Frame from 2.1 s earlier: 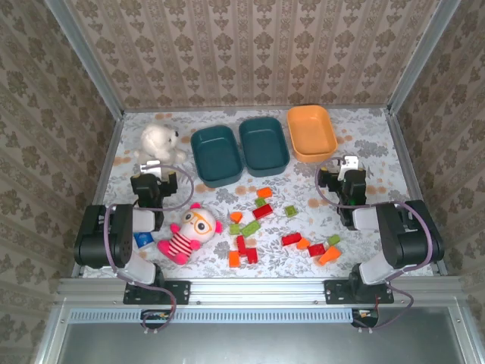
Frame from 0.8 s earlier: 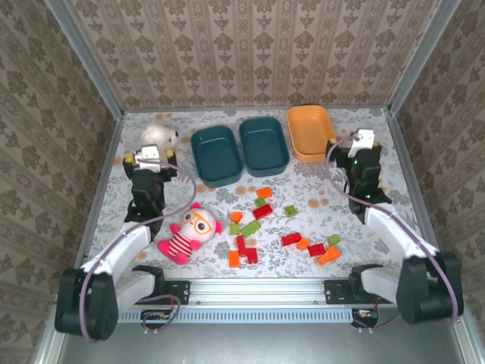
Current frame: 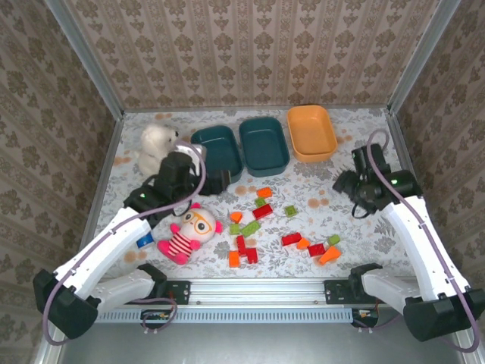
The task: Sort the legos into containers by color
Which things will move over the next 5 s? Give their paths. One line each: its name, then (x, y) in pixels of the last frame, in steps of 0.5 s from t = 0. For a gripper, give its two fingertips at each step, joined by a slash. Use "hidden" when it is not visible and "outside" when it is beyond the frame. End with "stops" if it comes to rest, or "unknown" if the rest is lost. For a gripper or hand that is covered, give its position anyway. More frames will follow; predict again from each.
small green lego: (333, 240) (333, 240) (333, 240) (327, 207) (321, 174) (321, 177) (321, 177) (322, 178) (320, 178) hidden (308, 146)
robot's left gripper: (197, 171)/(224, 173) (231, 201)/(255, 210) (234, 202)/(258, 211) (236, 195)/(260, 202) (222, 168)/(246, 166) (221, 166)/(245, 163) (223, 168)/(246, 165) (223, 170)/(247, 167) (224, 171)/(247, 167) (224, 171)/(248, 168) (226, 175)/(249, 173)
robot's right gripper: (342, 186)/(363, 199) (329, 228)/(342, 240) (330, 233)/(339, 242) (332, 202)/(335, 205) (316, 143)/(317, 143) (319, 159)/(333, 166) (315, 177)/(332, 181) (315, 176)/(329, 178) (315, 180)/(322, 181) (311, 146)/(319, 147) (302, 145)/(315, 148)

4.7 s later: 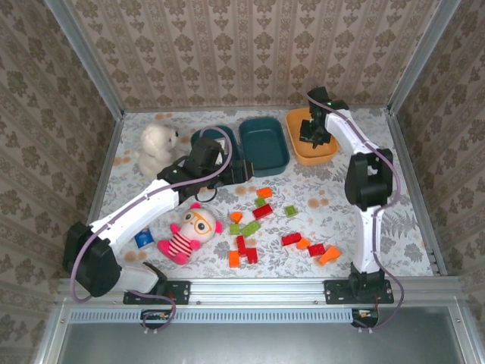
small rounded orange lego: (236, 217) (236, 217) (236, 217) hidden hidden hidden (217, 165) (217, 166) hidden (217, 166) (217, 166)
robot's left gripper: (225, 173)/(249, 170) (226, 179)/(250, 178) (225, 203)/(245, 210) (229, 211)/(244, 218) (232, 216)/(238, 218) (222, 164)/(229, 164) (215, 164)/(223, 164) (211, 154)/(226, 152) (221, 158)/(238, 160) (224, 199)/(239, 205) (220, 200)/(235, 206)
robot's right gripper: (306, 140)/(313, 141) (301, 138)/(316, 142) (288, 159)/(303, 165) (291, 194)/(304, 201) (291, 196)/(304, 204) (284, 180)/(297, 185) (276, 177)/(291, 183) (286, 173)/(303, 180) (290, 184)/(305, 193) (293, 226)/(305, 241) (280, 234)/(288, 248)

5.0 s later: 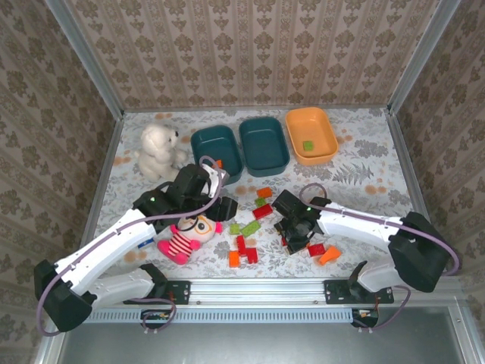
long red lego: (291, 239) (289, 235) hidden (265, 155) (264, 154) (261, 153) stops
robot's left gripper: (220, 200)/(235, 206) (217, 203)/(232, 209) (215, 197)/(231, 201) (205, 176)/(222, 174) (208, 183)/(225, 182) (223, 209)/(239, 213) (220, 254)/(237, 261) (223, 260)/(242, 264) (231, 261)/(239, 263) (225, 231)/(234, 231) (208, 162)/(216, 160)
robot's right gripper: (280, 234)/(288, 248) (283, 238)/(288, 245) (264, 178)/(269, 183) (260, 155)/(266, 158) (255, 152)/(269, 158) (261, 148)/(275, 150) (269, 209)/(286, 209) (272, 219)/(288, 218) (275, 216)/(291, 216) (277, 196)/(290, 198) (265, 146)/(281, 152)

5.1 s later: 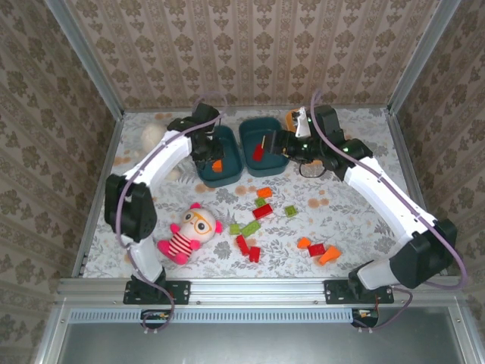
short red lego: (316, 249) (316, 249) (316, 249) (316, 249) (316, 249) (316, 249) (315, 248) (306, 227) (280, 167) (275, 165) (270, 164)
small rounded orange lego: (303, 243) (303, 243) (303, 243) (303, 243) (303, 243) (292, 248) (275, 256) stops
long sloped orange lego: (330, 255) (330, 255) (330, 255) (330, 255) (330, 255) (332, 253) (337, 251) stops
robot's left gripper: (211, 159)/(218, 157) (225, 164)/(232, 162) (223, 163)/(236, 158) (239, 173)/(254, 175) (247, 212)/(262, 219) (246, 208)/(261, 215) (246, 208)/(261, 215) (246, 207)/(261, 213) (220, 169)/(235, 166) (220, 165)/(235, 162) (218, 173)/(233, 169)
robot's right gripper: (264, 144)/(281, 150) (264, 144)/(280, 152) (269, 153)/(286, 160) (307, 207)/(321, 219) (312, 237)/(321, 259) (308, 239)/(314, 261) (314, 241)/(318, 256) (307, 229)/(310, 236) (272, 160)/(278, 165) (267, 157)/(273, 161) (262, 152)/(275, 158)

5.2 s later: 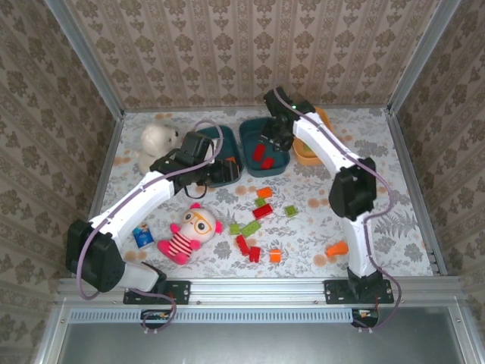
small green lego: (290, 211) (290, 211) (290, 211) (290, 211) (300, 178) (309, 146) (312, 134) stops
robot's left gripper: (220, 176)/(235, 173) (233, 185)/(249, 186) (245, 199)/(260, 203) (243, 200)/(259, 203) (243, 200)/(258, 202) (236, 180)/(251, 179) (237, 165)/(251, 163) (248, 168)/(262, 168) (291, 196)/(304, 206) (322, 231)/(331, 249) (333, 238)/(341, 255)
robot's right gripper: (264, 141)/(277, 148) (294, 168)/(309, 174) (288, 202)/(308, 207) (281, 213)/(299, 212) (287, 212)/(295, 211) (304, 147)/(312, 149) (311, 132)/(317, 136) (305, 132)/(318, 139) (311, 128)/(329, 139) (347, 184)/(363, 202) (350, 186)/(370, 206)

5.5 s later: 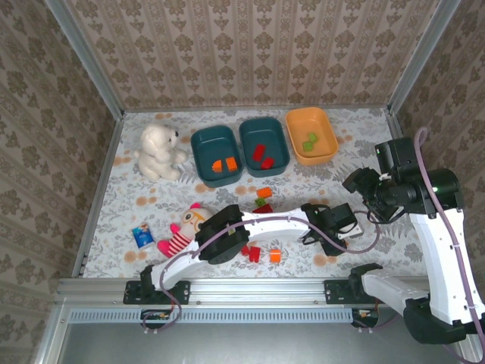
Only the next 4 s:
long sloped orange lego: (337, 247) hidden hidden (217, 144) (219, 148) stops
robot's left gripper: (335, 243)/(338, 250) (327, 234)/(331, 240) (269, 163)/(275, 166) (211, 145)/(218, 144) (217, 150)/(225, 148) (207, 142)/(224, 138) (212, 170)/(230, 168) (194, 193)/(211, 191) (194, 196)/(212, 194)
robot's right gripper: (350, 187)/(370, 207) (348, 184)/(366, 201) (313, 148)/(330, 162) (257, 162)/(275, 171) (256, 170)/(274, 176) (256, 190)/(276, 192) (254, 207)/(274, 215) (251, 209)/(265, 218) (258, 212)/(265, 217)

